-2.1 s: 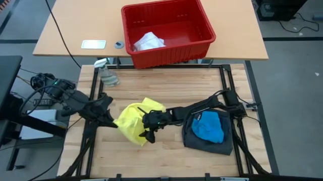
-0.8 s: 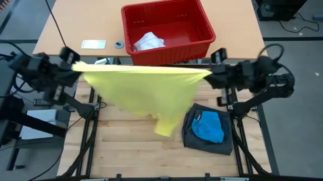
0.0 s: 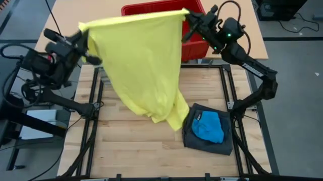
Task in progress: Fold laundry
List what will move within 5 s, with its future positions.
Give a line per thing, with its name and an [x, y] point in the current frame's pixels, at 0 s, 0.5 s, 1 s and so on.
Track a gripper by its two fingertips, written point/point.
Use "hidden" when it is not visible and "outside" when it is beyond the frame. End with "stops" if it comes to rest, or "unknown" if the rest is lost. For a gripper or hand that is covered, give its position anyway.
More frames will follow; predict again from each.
yellow T-shirt: [143, 63] [145, 38] [149, 74] [153, 109] [154, 123] [154, 126] stops
robot's left gripper: [86, 26]/[87, 26] [87, 2]/[88, 2] [123, 81]/[123, 81] [131, 151]/[131, 151] [127, 164]/[127, 166] [130, 135]/[131, 139] [125, 145]/[126, 147] [123, 150]/[125, 154] [126, 160]/[126, 161] [130, 157]/[130, 157] [125, 158]/[126, 161]
robot's right gripper: [185, 8]/[185, 8] outside [193, 79]/[193, 79] [183, 153]/[183, 153] [178, 180]/[179, 177] [155, 131]/[158, 128] [151, 134]/[153, 131] [151, 143]/[153, 140] [155, 155]/[158, 152] [157, 156]/[159, 154] [148, 140]/[150, 139]

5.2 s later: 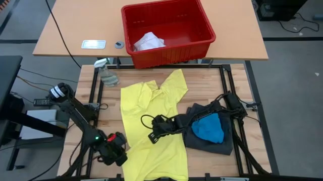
robot's left gripper: [125, 150]/[127, 154] [131, 130]/[133, 133] [126, 115]/[129, 118] [127, 114]/[130, 117] [122, 138]/[125, 142] [124, 147]/[126, 150] [129, 157]/[129, 158] [144, 173]/[144, 174] [143, 168]/[144, 174] [130, 166]/[131, 171] [126, 161]/[128, 166]
robot's right gripper: [153, 134]/[154, 133] [160, 132]/[161, 132] [163, 135]/[164, 134] [164, 131]/[165, 130] [162, 140]/[163, 139] [162, 149]/[165, 146] [163, 151]/[166, 149] [165, 157]/[166, 156] [165, 156]/[167, 155] [170, 152]/[171, 152] [155, 148]/[156, 147]

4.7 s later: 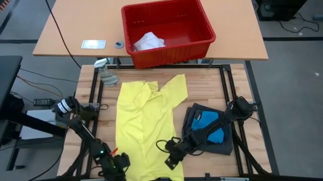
robot's left gripper: [125, 177]/outside [127, 143]/[129, 148] [136, 118]/[139, 121] [137, 107]/[140, 109] [137, 96]/[141, 97] [143, 96]/[146, 97] [146, 101]/[149, 103] [142, 93]/[145, 94] [146, 92]/[149, 95] [161, 100]/[163, 104] [161, 102]/[163, 104]
robot's right gripper: [169, 164]/[170, 163] [151, 125]/[152, 124] [157, 86]/[157, 86] [156, 88]/[156, 88] [161, 81]/[161, 80] [175, 95]/[176, 95] [190, 113]/[190, 113] [170, 95]/[170, 95] [173, 86]/[173, 85] [172, 86]/[172, 82] [175, 89]/[175, 86]

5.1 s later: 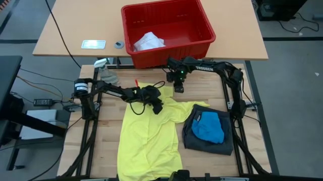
robot's left gripper: [162, 101]/[163, 104] [161, 101]/[162, 103] [162, 102]/[162, 102] [157, 98]/[157, 98] [139, 110]/[139, 110] [134, 107]/[135, 107] [139, 98]/[143, 99] [138, 94]/[141, 95] [128, 82]/[131, 82] [149, 94]/[151, 96] [148, 129]/[150, 131]
robot's right gripper: [175, 89]/[175, 86] [171, 89]/[171, 86] [171, 89]/[171, 88] [170, 83]/[170, 83] [152, 87]/[152, 87] [146, 84]/[147, 82] [151, 79]/[153, 74] [159, 89]/[162, 85] [166, 94]/[168, 89] [176, 89]/[177, 84] [175, 112]/[175, 108]

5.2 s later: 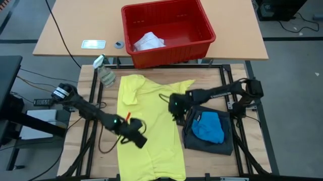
yellow T-shirt: [149, 126] [148, 125] [142, 120] [142, 120] [142, 120] [142, 121] [142, 121] [143, 123] [146, 124] [147, 124] [145, 125]
robot's left gripper: [141, 137]/[143, 139] [130, 145]/[132, 148] [127, 134]/[129, 137] [165, 152]/[165, 156] [168, 157]/[168, 161] [165, 167]/[165, 167] [164, 169]/[164, 169] [164, 167]/[164, 167] [164, 163]/[164, 163] [146, 169]/[146, 169] [144, 168]/[144, 169]
robot's right gripper: [173, 120]/[173, 117] [175, 131]/[175, 128] [174, 143]/[174, 139] [176, 108]/[176, 105] [180, 105]/[179, 102] [179, 89]/[179, 86] [182, 94]/[181, 92] [187, 86]/[187, 86] [186, 80]/[186, 80] [160, 77]/[160, 77] [149, 79]/[150, 77]

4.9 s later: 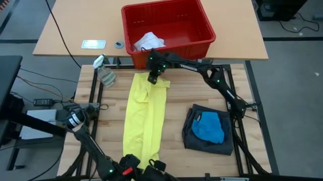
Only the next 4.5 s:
yellow T-shirt: [145, 125] [145, 125] [145, 125] [145, 125] [145, 125] [152, 129] stops
robot's left gripper: [144, 170]/[144, 170] [134, 173]/[137, 175] [130, 170]/[133, 173] [126, 166]/[130, 169] [130, 140]/[133, 143] [137, 117]/[140, 120] [150, 100]/[153, 103] [158, 95]/[161, 97] [159, 93]/[162, 95] [161, 92]/[161, 92]
robot's right gripper: [149, 78]/[149, 77] [156, 78]/[158, 73] [164, 97]/[165, 92] [155, 122]/[156, 117] [158, 129]/[160, 124] [168, 130]/[169, 124] [167, 93]/[170, 89] [167, 87]/[169, 82] [165, 90]/[167, 86] [164, 90]/[165, 86]

